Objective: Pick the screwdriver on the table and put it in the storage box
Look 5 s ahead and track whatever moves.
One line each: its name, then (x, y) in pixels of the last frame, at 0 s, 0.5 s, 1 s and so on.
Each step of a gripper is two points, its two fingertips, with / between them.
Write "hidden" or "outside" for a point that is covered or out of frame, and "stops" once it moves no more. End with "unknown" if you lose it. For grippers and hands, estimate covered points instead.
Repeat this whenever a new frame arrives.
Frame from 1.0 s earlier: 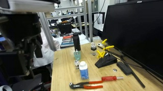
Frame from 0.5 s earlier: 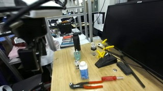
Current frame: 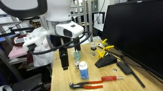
gripper: (66, 69)/(64, 57) (66, 68)/(64, 56) (71, 64)/(70, 53) (88, 64)/(87, 53) (101, 70)/(100, 60) (106, 76)/(105, 66) (105, 80)/(103, 70) (110, 83)/(106, 73) (110, 84)/(106, 74) (109, 82)/(107, 76) (109, 81)/(108, 77)

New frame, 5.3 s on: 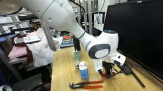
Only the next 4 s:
red-handled screwdriver: (111, 75) (107, 72) (108, 71) (118, 77) (129, 82) hidden hidden hidden hidden
gripper: (109, 78)/(107, 75) (104, 74)/(103, 71) (105, 75)/(104, 71) (111, 81)/(111, 76) (119, 85)/(119, 79) outside/(132, 90) outside outside outside

